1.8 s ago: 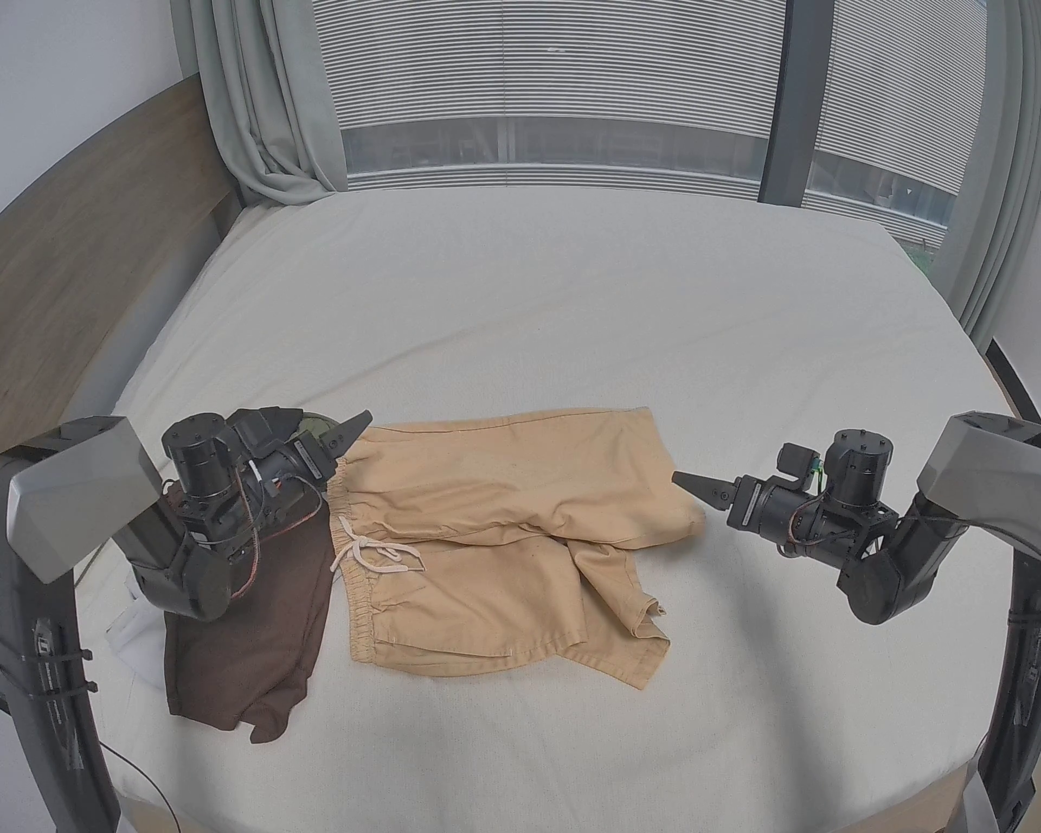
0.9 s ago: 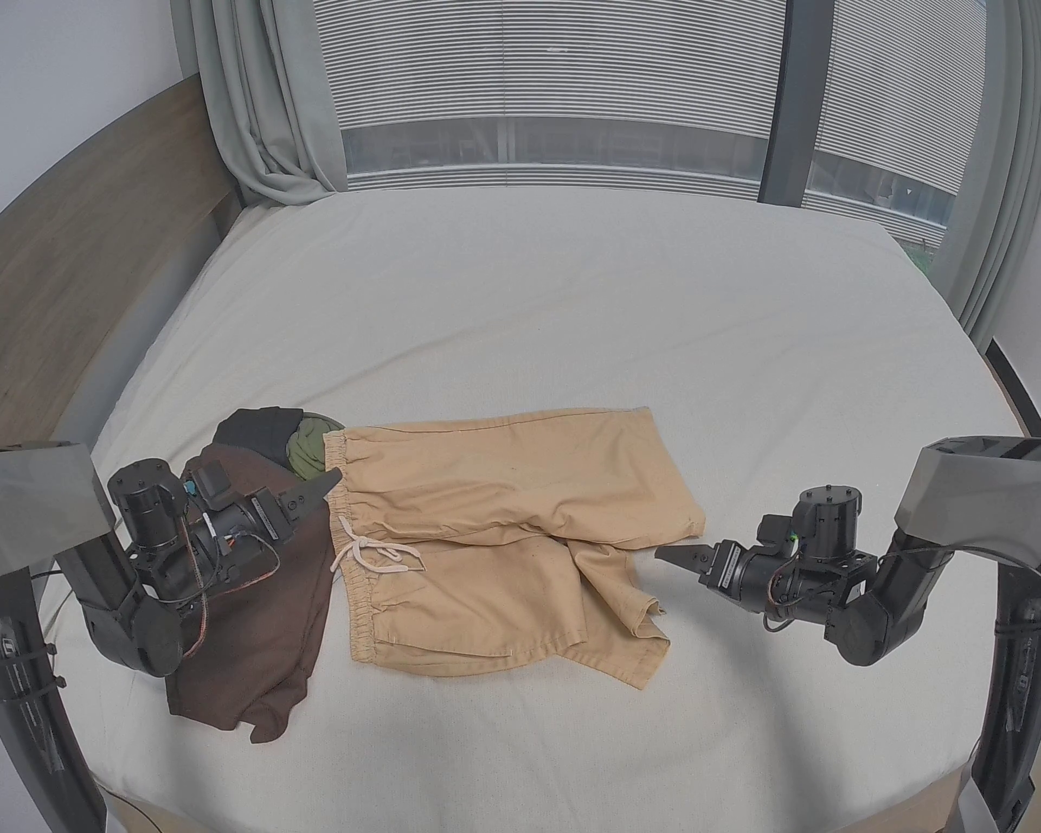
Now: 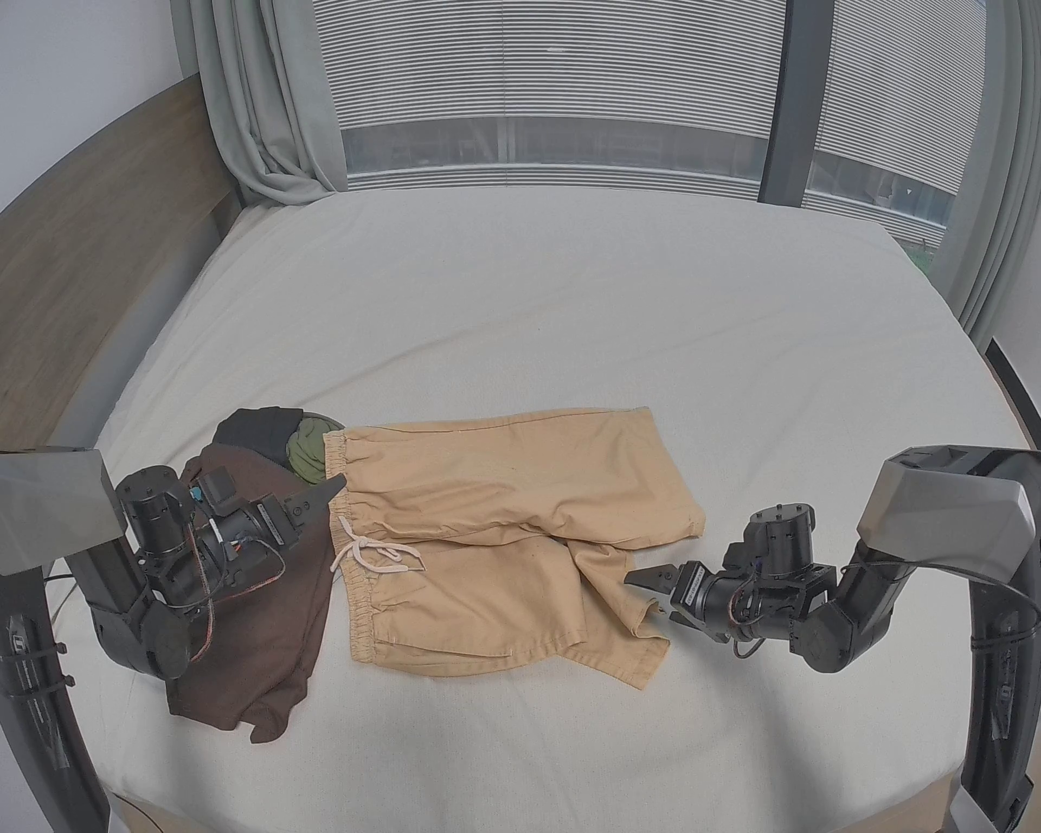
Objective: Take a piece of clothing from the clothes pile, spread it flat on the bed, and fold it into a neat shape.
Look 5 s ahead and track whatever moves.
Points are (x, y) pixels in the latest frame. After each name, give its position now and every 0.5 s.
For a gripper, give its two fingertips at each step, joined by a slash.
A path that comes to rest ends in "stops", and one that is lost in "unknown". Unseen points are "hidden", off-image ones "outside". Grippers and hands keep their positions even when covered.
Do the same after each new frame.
robot's left gripper: (298, 493)/(341, 479) (299, 492)/(341, 479) (300, 492)/(342, 479) (300, 491)/(342, 478) (302, 493)/(345, 480) (304, 501)/(349, 492) (305, 503)/(350, 494) (307, 512)/(352, 502) (316, 548)/(359, 540) (330, 605)/(373, 596) (343, 629)/(388, 621)
robot's right gripper: (630, 575)/(673, 610) (616, 561)/(656, 606) (619, 548)/(658, 595) (640, 575)/(642, 577) (685, 537)/(687, 539) (710, 536)/(712, 537) (710, 510)/(712, 512) (708, 502)/(710, 504) (694, 481)/(731, 515) (701, 461)/(740, 495) (701, 458)/(740, 492)

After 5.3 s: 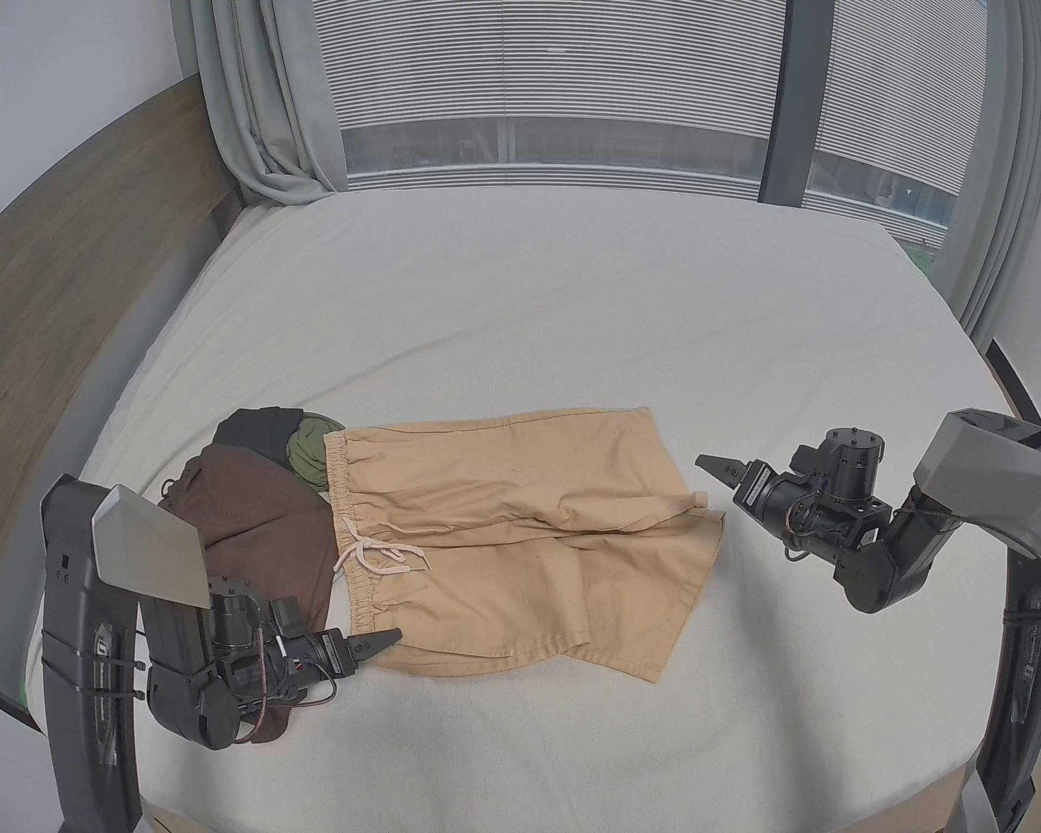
tan drawstring shorts: (520, 540) (522, 540) (522, 540) (522, 540) (522, 540) (522, 540) (522, 540) (523, 541) (525, 550) (526, 571) (530, 585)
robot's left gripper: (351, 640)/(398, 632) (370, 640)/(387, 637) (375, 635)/(378, 635) (371, 633)/(374, 632) (370, 632)/(373, 631) (369, 629)/(372, 629) (369, 629)/(372, 628) (359, 623)/(362, 622) (347, 634)/(350, 633) (340, 679)/(343, 678) (336, 698)/(339, 698)
robot's right gripper: (701, 458)/(741, 491) (700, 462)/(740, 495) (680, 557)/(731, 570) (651, 623)/(707, 629) (635, 643)/(692, 653) (615, 650)/(671, 664) (636, 655)/(649, 659) (662, 660)/(666, 661) (695, 657)/(698, 658) (711, 677)/(714, 677) (720, 694)/(723, 695)

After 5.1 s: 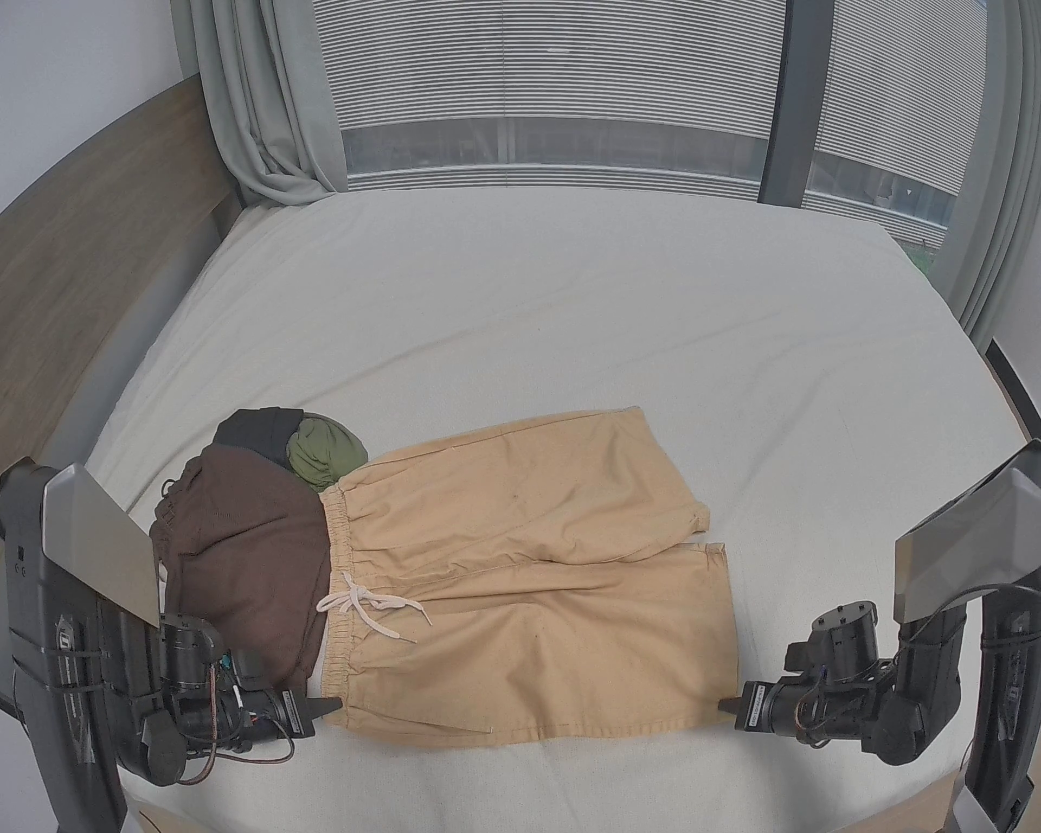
tan drawstring shorts: (530, 587) (532, 599) (532, 604) (531, 597) (527, 582) (524, 564) (525, 552) (531, 539) (536, 527) (538, 519) (536, 511)
robot's left gripper: (335, 702)/(339, 701) (334, 714)/(337, 714) (341, 729)/(344, 729) (335, 686)/(338, 685) (342, 648)/(345, 647) (340, 631)/(343, 630) (337, 615)/(339, 614) (331, 590)/(334, 588) (329, 570)/(331, 568) (322, 553)/(324, 551) (319, 537)/(321, 534)
robot's right gripper: (722, 700)/(725, 700) (731, 717)/(734, 718) (728, 716)/(731, 716) (730, 696)/(733, 696) (728, 640)/(731, 641) (728, 590)/(731, 590) (725, 565)/(727, 566) (714, 514)/(717, 515) (711, 469)/(713, 470) (703, 430)/(706, 431) (696, 399)/(699, 401)

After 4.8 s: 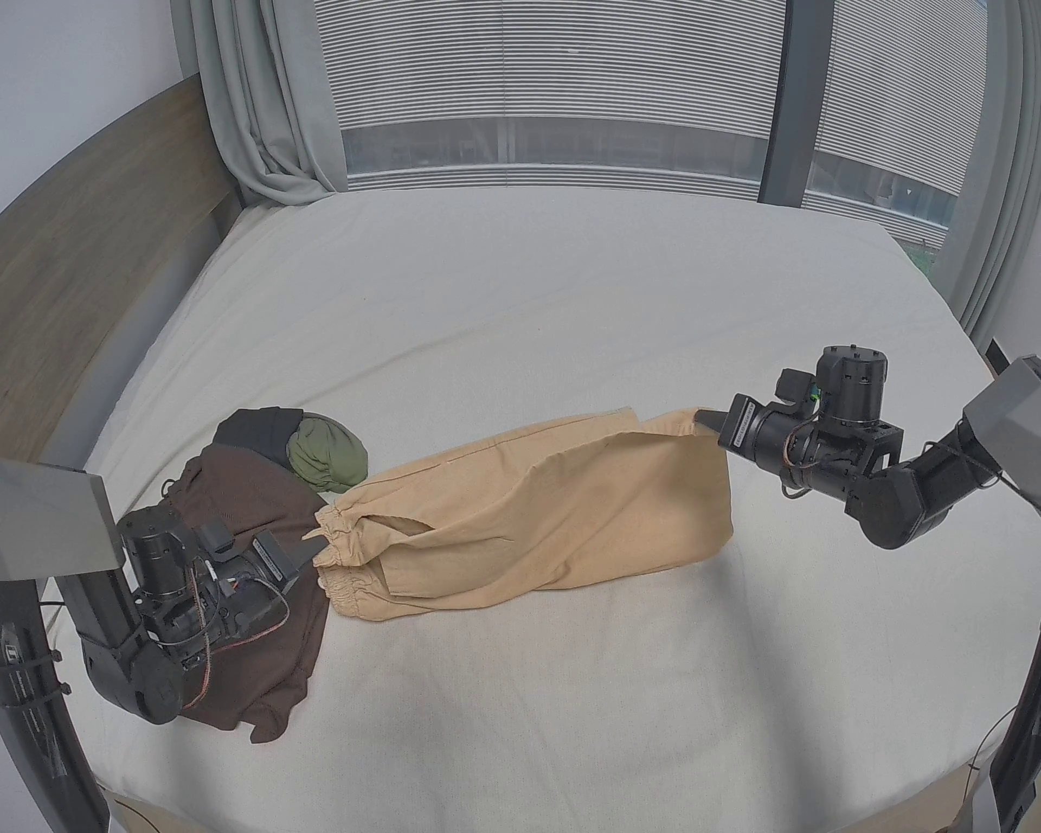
tan drawstring shorts: (538, 514) (534, 506) (529, 504) (524, 506) (520, 509) (518, 512) stops
robot's left gripper: (321, 542)/(323, 539) (318, 526)/(320, 523) (315, 513)/(316, 510) (311, 519)/(313, 516) (306, 518)/(308, 514) (298, 524)/(313, 501) (288, 527)/(316, 480) (316, 508)/(347, 463) (325, 504)/(371, 483) (316, 522)/(365, 505) (317, 525)/(366, 508)
robot's right gripper: (700, 413)/(703, 414) (683, 390)/(686, 392) (667, 393)/(670, 394) (659, 394)/(662, 395) (655, 400)/(658, 401) (633, 390)/(674, 410) (638, 406)/(687, 430) (666, 443)/(716, 468) (697, 469)/(740, 495) (676, 519)/(718, 544) (650, 536)/(691, 563)

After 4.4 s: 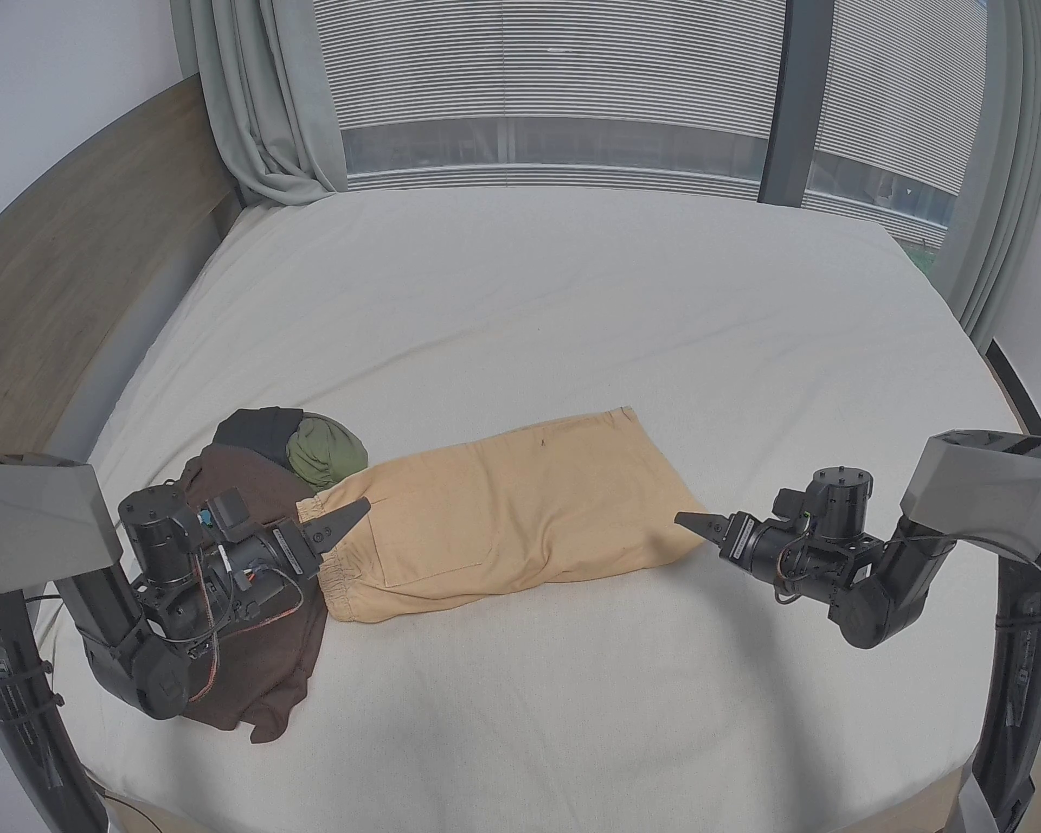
tan drawstring shorts: (512, 516) (512, 516) (512, 516) (513, 516) (515, 519) (526, 533) (543, 552) (561, 574) (568, 582) stops
robot's left gripper: (316, 520)/(365, 503) (317, 526)/(366, 509) (318, 526)/(367, 509) (317, 525)/(366, 508) (317, 527)/(366, 510) (318, 531)/(366, 513) (313, 539)/(360, 520) (319, 540)/(362, 517) (330, 551)/(370, 530) (335, 565)/(376, 544) (337, 582)/(378, 560)
robot's right gripper: (681, 514)/(724, 538) (653, 537)/(696, 562) (630, 530)/(670, 557) (604, 522)/(645, 549) (624, 539)/(627, 541) (638, 556)/(640, 557) (660, 583)/(662, 584) (682, 623)/(684, 624) (681, 625)/(705, 636) (665, 675)/(720, 685) (644, 657)/(699, 661)

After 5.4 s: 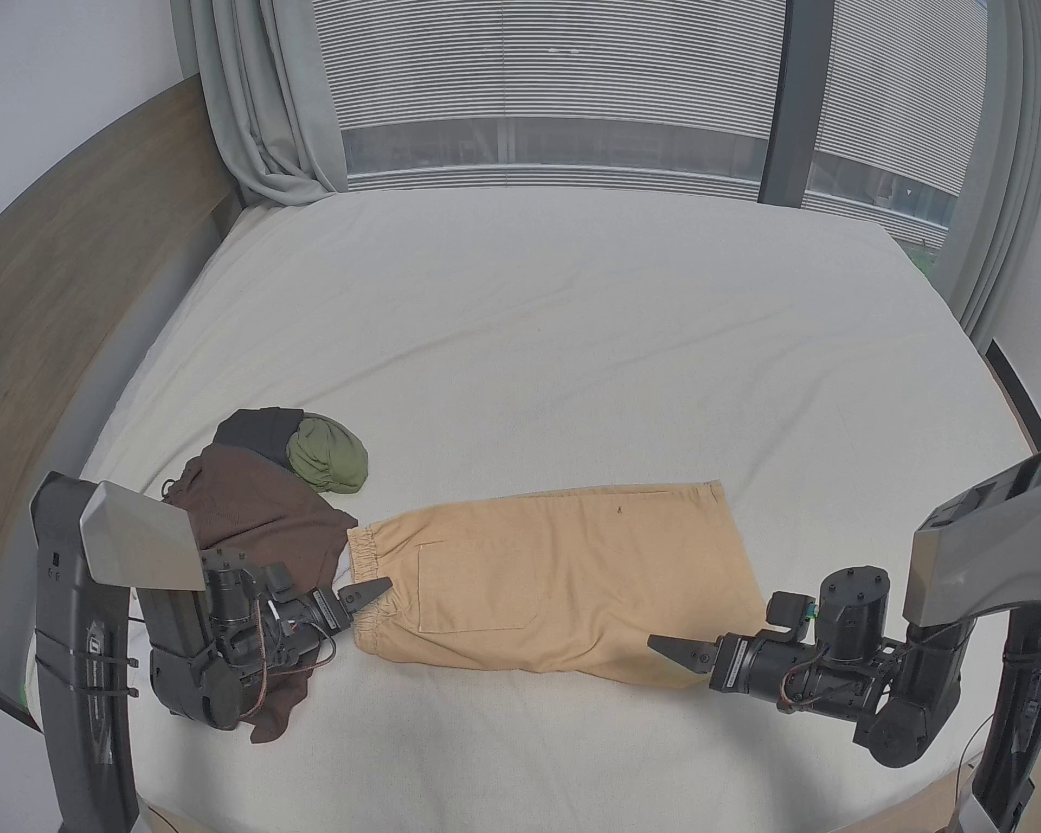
tan drawstring shorts: (568, 584) (568, 584) (568, 584) (566, 584) (559, 583) (542, 585) (515, 590) (490, 595) (469, 598) (468, 601) (486, 598)
robot's left gripper: (347, 602)/(388, 580) (368, 607)/(409, 584) (381, 599)/(418, 577) (394, 590)/(398, 588) (384, 579)/(388, 576) (369, 577)/(373, 574) (344, 582)/(348, 579) (309, 578)/(313, 575) (288, 577)/(291, 574) (282, 579)/(285, 576) (342, 561)/(345, 558)
robot's right gripper: (652, 636)/(704, 643) (660, 620)/(710, 629) (661, 615)/(711, 624) (674, 593)/(722, 606) (678, 587)/(725, 601) (675, 592)/(722, 605) stops

